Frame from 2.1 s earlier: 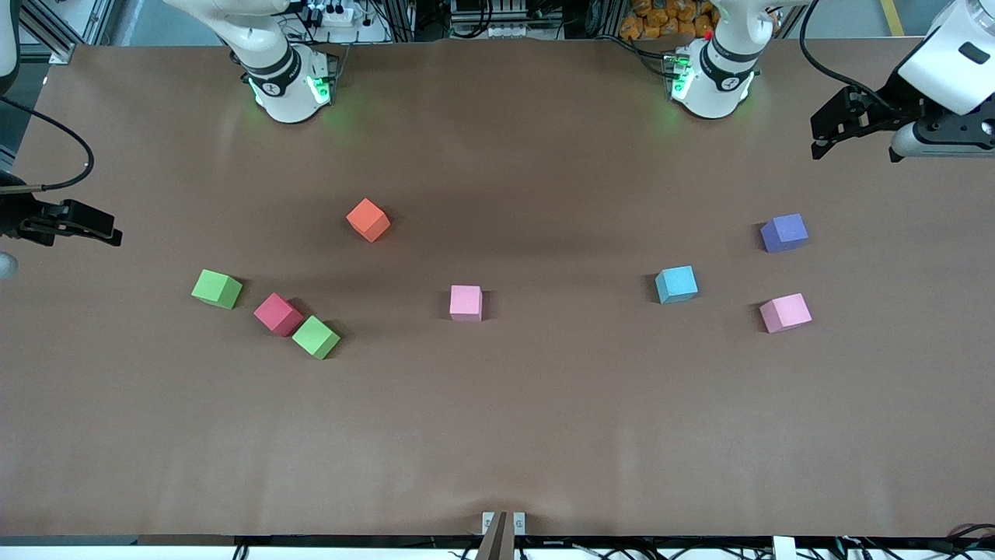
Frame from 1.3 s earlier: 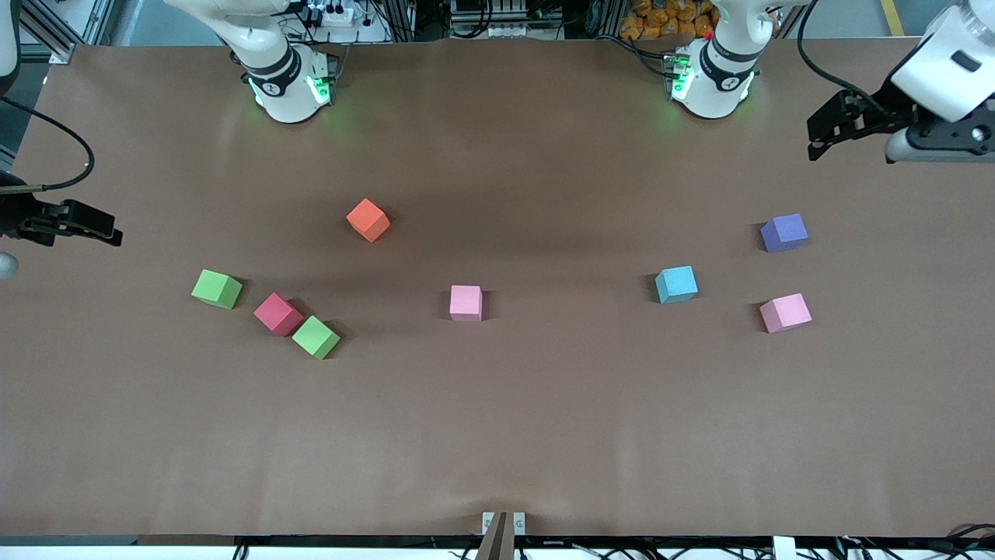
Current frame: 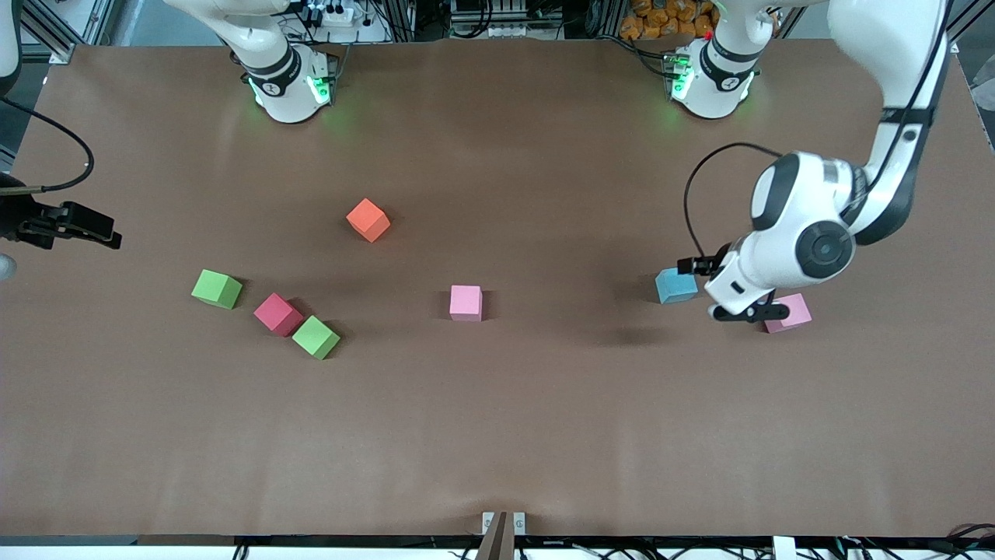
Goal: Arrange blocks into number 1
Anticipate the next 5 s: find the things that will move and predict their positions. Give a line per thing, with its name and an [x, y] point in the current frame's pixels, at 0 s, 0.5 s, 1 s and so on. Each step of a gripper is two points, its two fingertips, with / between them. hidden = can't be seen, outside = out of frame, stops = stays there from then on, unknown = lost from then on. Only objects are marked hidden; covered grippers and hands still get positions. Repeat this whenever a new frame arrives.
light blue cube: [676, 285] [676, 285] hidden hidden hidden hidden [488, 236] hidden [480, 265] [475, 267] [474, 270]
robot's left gripper: [685, 270]/[730, 269] [664, 285]/[705, 280] [657, 283]/[697, 278] [662, 292]/[689, 288] [585, 276]/[612, 273] [497, 232]/[525, 231] [465, 224]/[490, 224] [462, 240]/[488, 239] [460, 255]/[485, 255] [455, 260]/[480, 260] [456, 265]/[482, 264]
robot's right gripper: [56, 244]/[118, 243] [58, 245]/[119, 244] [64, 247]/[125, 247] [115, 278]/[172, 276] [172, 313]/[225, 307] [212, 329]/[258, 310] [242, 319]/[284, 301] [250, 319]/[288, 297] [256, 322]/[292, 300] [254, 326]/[289, 302] [263, 327]/[296, 303]

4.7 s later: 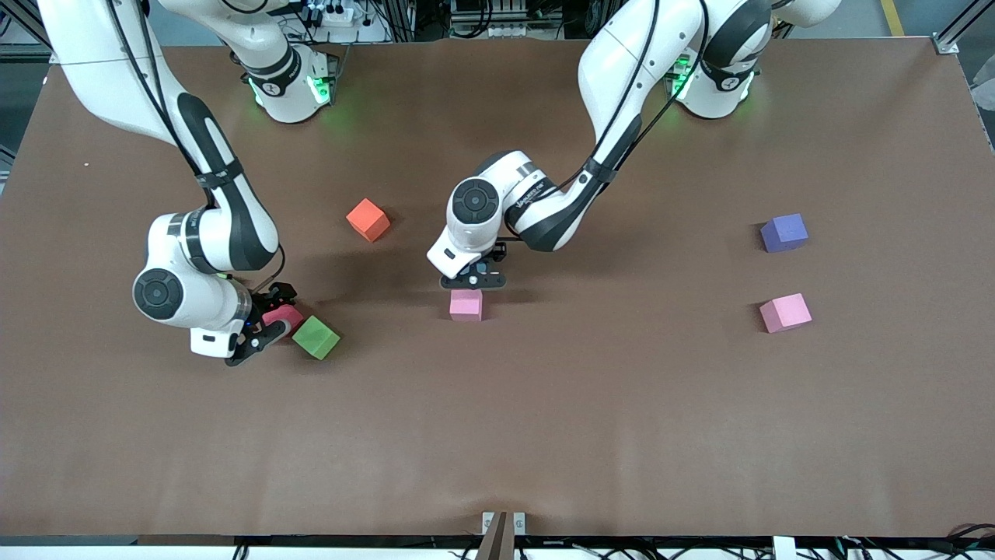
red cube: [280, 320] [283, 322] [278, 326] [274, 329] [303, 321] [350, 328] [422, 335] [447, 339] [456, 340] [459, 337] [463, 333]
robot's left gripper: [456, 262]/[481, 261] [456, 269]/[482, 269] [448, 270]/[487, 272] [450, 252]/[491, 255] [497, 263]/[541, 255] [631, 307]/[675, 291] [742, 300]/[784, 285] [806, 303]/[846, 288] [788, 314]/[826, 300] stops
robot's right gripper: [256, 326]/[291, 301] [266, 328]/[296, 306] [264, 327]/[286, 311] [255, 332]/[280, 317] [279, 315]/[309, 309] [330, 321]/[360, 321] [412, 329]/[440, 335] [440, 336]/[468, 342] [443, 335]/[470, 340] [447, 331]/[474, 335] [451, 328]/[478, 332]

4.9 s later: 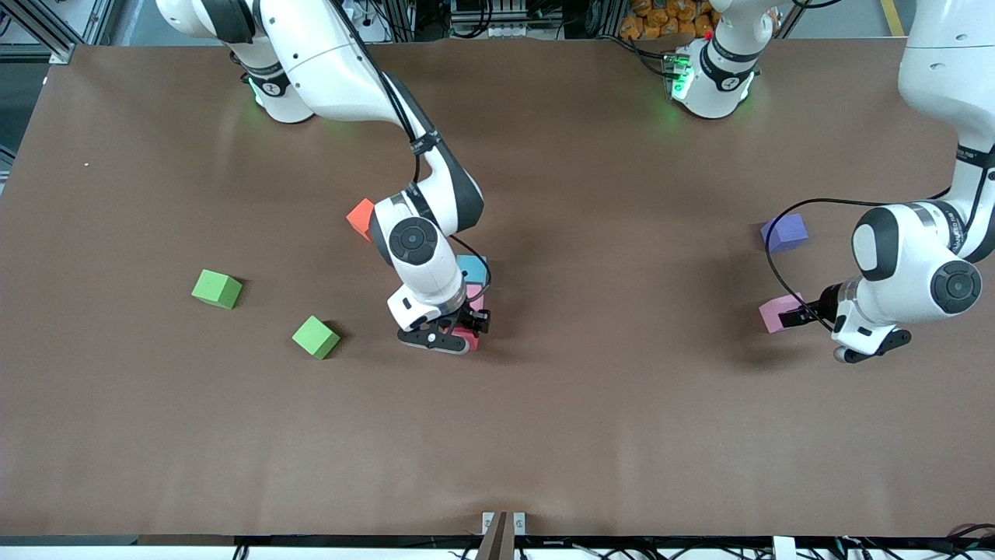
pink cube: [784, 313] [780, 313] [777, 313] [769, 310] [750, 301] hidden [518, 215] hidden hidden [477, 235] [477, 241]
robot's left gripper: [784, 319]/[821, 304] [781, 323]/[816, 307] [766, 326]/[801, 311] [760, 324]/[785, 313] [739, 312]/[765, 302] [612, 275]/[639, 265] [510, 224]/[536, 214] [467, 220]/[493, 213] [466, 220]/[492, 219] [460, 232]/[485, 232] [460, 239]/[486, 238]
robot's right gripper: [450, 328]/[477, 333] [451, 326]/[480, 330] [447, 325]/[484, 330] [415, 342]/[457, 351] [277, 352]/[318, 362] [186, 325]/[230, 331] [149, 300]/[194, 300] [181, 289]/[220, 297] [171, 275]/[209, 286] [183, 280]/[221, 289] [181, 283]/[220, 292]

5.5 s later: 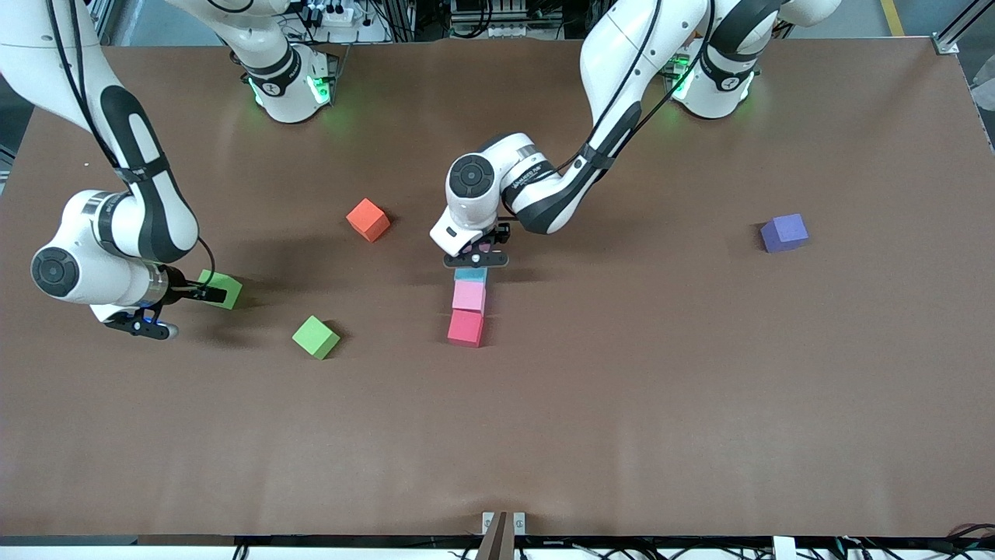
green cube: [218, 289] [216, 289] [218, 289] [222, 297] [274, 293] [351, 268] [415, 227] [458, 201] [471, 204] [473, 212] [474, 218]
robot's left gripper: [462, 245]/[488, 244] [460, 248]/[485, 247] [452, 248]/[490, 246] [450, 234]/[490, 231] [503, 258]/[550, 248] [667, 323]/[716, 302] [712, 286]/[762, 265] [732, 227]/[784, 209] [788, 214]/[846, 203] [824, 209]/[890, 205] [822, 181]/[891, 184]
robot's right gripper: [184, 286]/[222, 295] [191, 287]/[222, 295] [199, 290]/[222, 295] [192, 298]/[218, 303] [254, 295]/[281, 299] [337, 271]/[363, 274] [403, 219]/[429, 220] [448, 186]/[473, 188] [458, 200]/[483, 201] [462, 207]/[486, 209] [461, 214]/[485, 215]

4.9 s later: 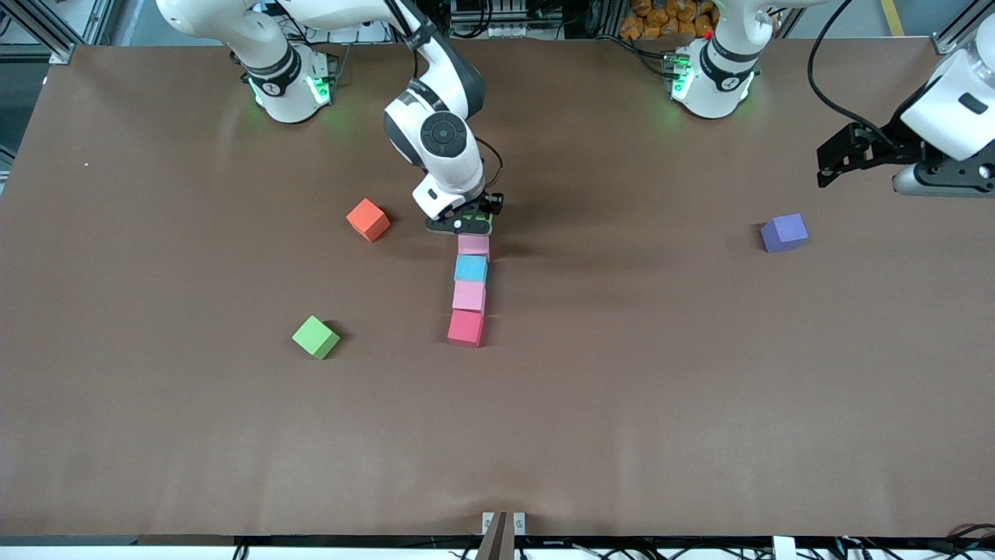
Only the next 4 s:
robot's left gripper: [821, 183]/[890, 186] [808, 181]/[876, 185] [803, 188]/[869, 192] [806, 188]/[872, 192] [809, 189]/[876, 192] [823, 200]/[892, 202] stops
robot's right gripper: [462, 213]/[486, 214] [457, 216]/[483, 218] [451, 216]/[490, 218] [416, 233]/[458, 240] [305, 248]/[353, 260] [145, 269]/[206, 271] [51, 249]/[114, 250] [55, 235]/[117, 236] [56, 233]/[119, 233]

